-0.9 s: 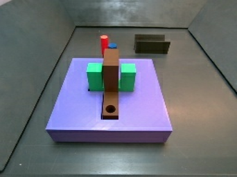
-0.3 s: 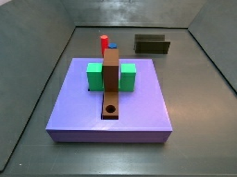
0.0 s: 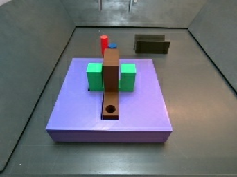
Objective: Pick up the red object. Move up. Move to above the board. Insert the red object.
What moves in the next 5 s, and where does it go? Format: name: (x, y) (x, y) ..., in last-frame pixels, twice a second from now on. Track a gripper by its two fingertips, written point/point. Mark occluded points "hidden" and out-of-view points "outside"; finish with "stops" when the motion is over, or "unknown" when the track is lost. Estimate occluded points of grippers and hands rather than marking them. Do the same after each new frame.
red hexagonal peg: (105, 47) (105, 47) (105, 47) (102, 47) (102, 47) (103, 47) hidden hidden hidden hidden (115, 1)
gripper: (128, 11)/(101, 9) (121, 26)/(93, 24) (118, 40)/(90, 39) (110, 46)/(93, 45) (108, 46)/(96, 46) (109, 46)/(97, 45) (110, 45)/(98, 45) (109, 30)/(96, 29) outside outside outside

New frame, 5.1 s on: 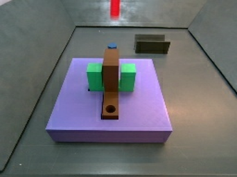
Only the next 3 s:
red hexagonal peg: (115, 1) (113, 31) (110, 61) (108, 85) (110, 93) (111, 101) (112, 102)
gripper: outside (135, 28)/(109, 28) (126, 70)/(103, 68) (119, 81)/(96, 79) (120, 92)/(98, 89) (122, 100)/(102, 97) (122, 100)/(102, 97)

